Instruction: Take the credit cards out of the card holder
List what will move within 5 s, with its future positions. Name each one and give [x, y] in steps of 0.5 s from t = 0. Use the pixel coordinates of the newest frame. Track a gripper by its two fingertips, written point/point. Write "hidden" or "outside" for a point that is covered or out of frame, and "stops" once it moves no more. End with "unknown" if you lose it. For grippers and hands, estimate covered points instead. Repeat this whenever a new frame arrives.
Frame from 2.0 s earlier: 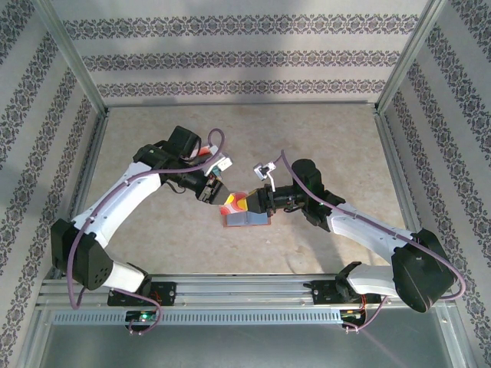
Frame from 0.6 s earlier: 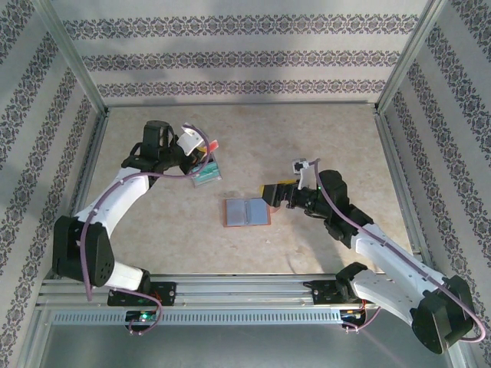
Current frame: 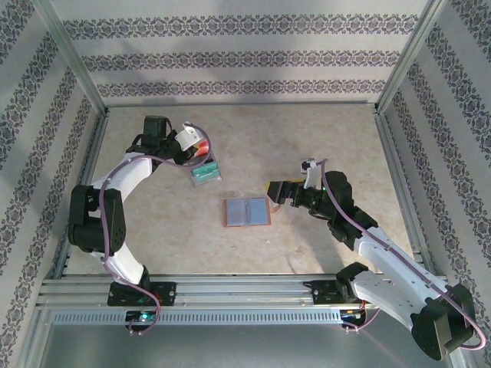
robot's left gripper: [197, 144]/[197, 145] [198, 147]/[198, 148] [196, 151]/[197, 151] [196, 150]/[196, 151] [193, 141]/[198, 150] [179, 125]/[200, 142] [150, 141]/[178, 146] [140, 164]/[167, 161] [140, 169]/[168, 165] stops
robot's right gripper: [268, 182]/[286, 181] [268, 182]/[286, 182] [268, 182]/[286, 182] [268, 182]/[286, 182] [268, 182]/[286, 182] [263, 186]/[284, 186] [248, 198]/[269, 194] [231, 210]/[248, 205] [227, 214]/[243, 208] [228, 216]/[242, 211] [232, 214]/[239, 212]

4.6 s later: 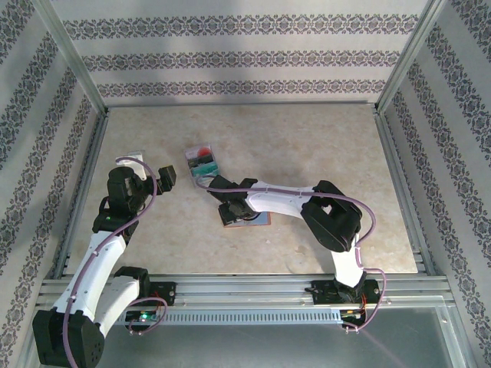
robot's left gripper: [141, 169]/[168, 165] [142, 170]/[169, 166] [140, 168]/[167, 165] [140, 169]/[167, 165] [140, 169]/[167, 165] [140, 169]/[167, 165] [140, 169]/[167, 165] [139, 170]/[166, 166] [146, 173]/[174, 172] [180, 187]/[209, 195] [195, 200]/[222, 207]
robot's right gripper: [228, 216]/[242, 211] [234, 213]/[240, 211] [251, 208]/[261, 206] [258, 203]/[269, 202] [234, 208]/[245, 204] [226, 216]/[240, 211] [229, 214]/[237, 212] [238, 211]/[247, 209] [258, 209]/[268, 207] [273, 205]/[282, 205] [257, 201]/[265, 202]

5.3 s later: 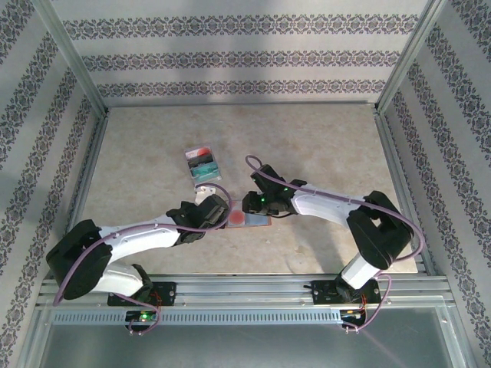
robot's left gripper: [195, 206]/[222, 209] [200, 210]/[223, 210] [206, 213]/[225, 212] stops
robot's right gripper: [245, 206]/[253, 207] [238, 209]/[246, 210] [239, 211]/[246, 212] [234, 207]/[241, 208] [234, 208]/[241, 209] [232, 208]/[238, 209] [231, 209]/[238, 210] stops

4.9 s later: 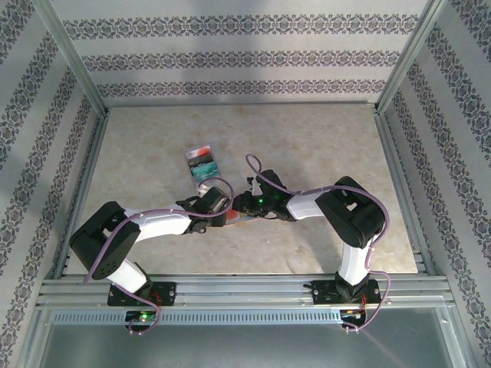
red and white credit card: [231, 211] [232, 211] [232, 210] [233, 210] [235, 209] [237, 208] [241, 207] [245, 206] [246, 204] [244, 198] [241, 192]
robot's left gripper: [209, 214]/[222, 214] [210, 214]/[222, 214] [210, 213]/[222, 213] [210, 213]/[222, 213] [210, 213]/[222, 213] [209, 213]/[221, 213] [209, 213]/[221, 213] [210, 213]/[225, 212] [207, 201]/[229, 199] [223, 191]/[237, 190] [232, 193]/[241, 190]
robot's right gripper: [231, 206]/[234, 207] [232, 205]/[235, 207] [233, 204]/[235, 205] [236, 203]/[238, 205] [239, 204]/[241, 206] [241, 205]/[241, 205] [247, 203]/[248, 203] [252, 200]/[252, 201] [253, 200]/[253, 200] [251, 193]/[251, 193] [247, 187]/[247, 187]

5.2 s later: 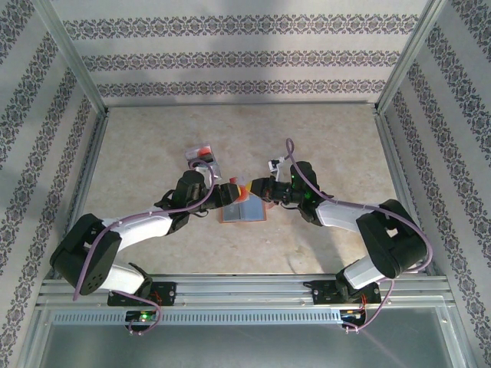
red and white credit card: [239, 190] [239, 186] [235, 179] [232, 176] [238, 182] [241, 194] [240, 205] [241, 203] [241, 194] [244, 183] [245, 179]
robot's left gripper: [233, 191]/[241, 189] [237, 185]/[237, 185] [234, 179]/[235, 179] [229, 177]/[232, 175] [200, 157]/[220, 159] [218, 163]/[233, 179] [229, 183]/[233, 194] [235, 194]/[235, 197] [234, 196]/[234, 196] [235, 179]/[236, 179] [236, 177]/[237, 178]
robot's right gripper: [246, 186]/[246, 186] [246, 184]/[246, 184] [235, 180]/[238, 184] [235, 178]/[235, 178] [241, 185]/[241, 185] [245, 197]/[246, 197] [247, 206]/[247, 206] [246, 205]/[246, 204] [254, 195]/[259, 189] [256, 180]/[259, 177] [254, 179]/[254, 179]

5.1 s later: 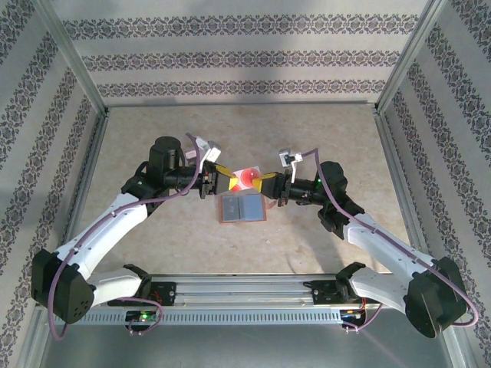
red and white credit card: [245, 179] [243, 187] [239, 190] [229, 182] [213, 157] [206, 153] [199, 148] [199, 152] stops
robot's left gripper: [236, 177]/[237, 180] [235, 174]/[239, 184] [237, 183]/[239, 188] [227, 178]/[228, 179] [211, 154]/[211, 154] [202, 145]/[202, 146] [198, 146]/[198, 147] [197, 149]/[197, 149] [197, 148]/[199, 152] [193, 133]/[199, 144] [161, 137]/[187, 149]
robot's right gripper: [253, 180]/[254, 180] [250, 188]/[250, 188] [247, 191]/[247, 191] [244, 193]/[252, 183] [252, 183]/[272, 178] [262, 181]/[286, 181] [264, 181]/[288, 181] [266, 179]/[290, 180] [266, 179]/[290, 181] [259, 183]/[283, 183] [242, 196]/[264, 191]

